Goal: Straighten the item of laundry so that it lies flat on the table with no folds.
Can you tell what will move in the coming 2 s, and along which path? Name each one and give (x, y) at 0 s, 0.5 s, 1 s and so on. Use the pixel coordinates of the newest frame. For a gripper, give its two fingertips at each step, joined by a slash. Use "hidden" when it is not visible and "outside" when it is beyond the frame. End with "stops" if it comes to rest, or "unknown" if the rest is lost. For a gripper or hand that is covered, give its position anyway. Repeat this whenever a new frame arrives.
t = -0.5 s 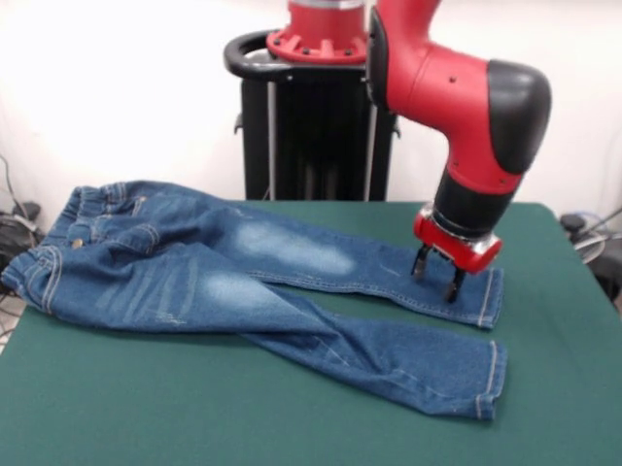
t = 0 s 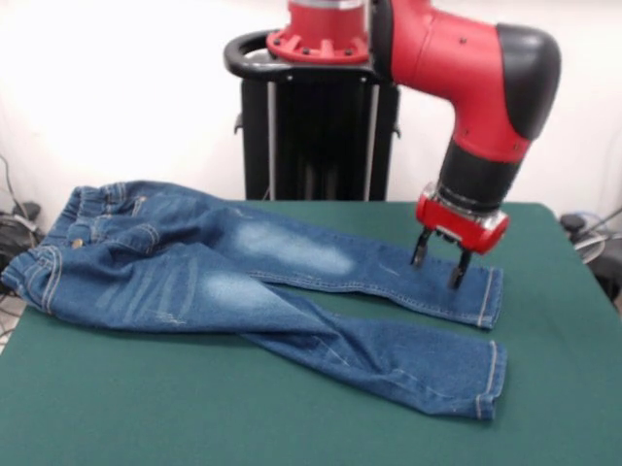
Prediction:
gripper: (449, 283)/(423, 269) (470, 261)/(441, 247) (423, 274)/(396, 260) (389, 291)/(362, 277) (395, 308)/(368, 293)

